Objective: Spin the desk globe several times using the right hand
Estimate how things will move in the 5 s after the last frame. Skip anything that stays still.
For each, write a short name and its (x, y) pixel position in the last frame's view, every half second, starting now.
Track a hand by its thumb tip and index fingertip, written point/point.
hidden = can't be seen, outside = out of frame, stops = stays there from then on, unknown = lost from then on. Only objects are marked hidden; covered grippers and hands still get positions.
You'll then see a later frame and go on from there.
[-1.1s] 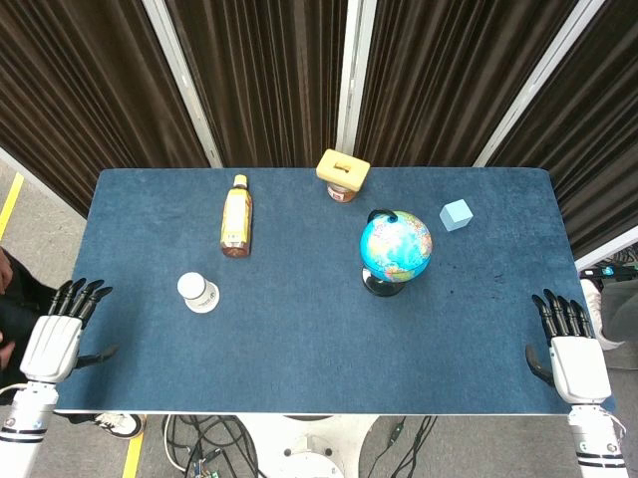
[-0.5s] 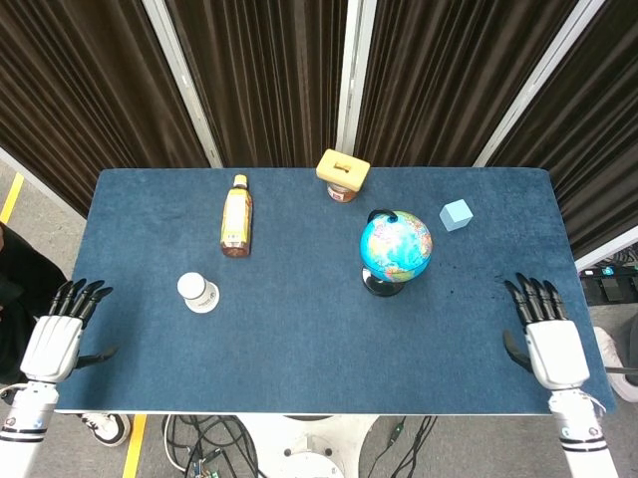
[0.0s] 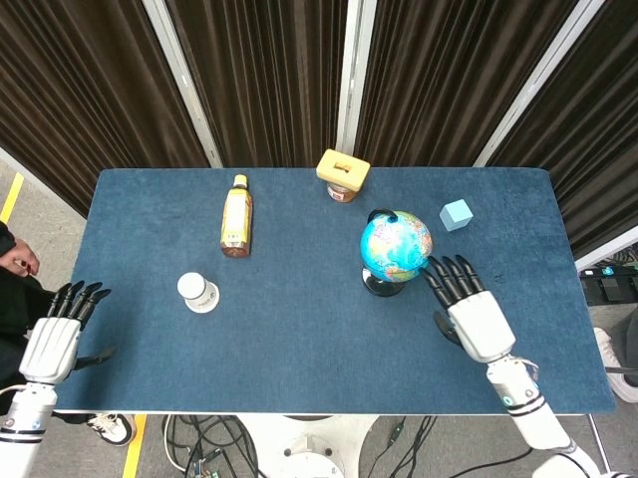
right robot hand: (436, 313)/(422, 269) (433, 303)/(417, 258) (451, 292)/(439, 246) (441, 298)/(428, 253) (416, 314)/(396, 273) (433, 303)/(417, 260) (469, 292)/(462, 243) (467, 296)/(460, 247) (434, 306)/(418, 263) (427, 303)/(410, 260) (447, 298)/(433, 251)
human hand: (25, 273)/(34, 275) (7, 288)/(20, 290) (14, 236)/(21, 239) (15, 247)/(24, 249) (12, 287)/(23, 289) (8, 259)/(17, 261) (3, 217)/(11, 220) (16, 267)/(26, 269) (12, 282)/(24, 283) (12, 252)/(21, 255) (9, 234)/(19, 236)

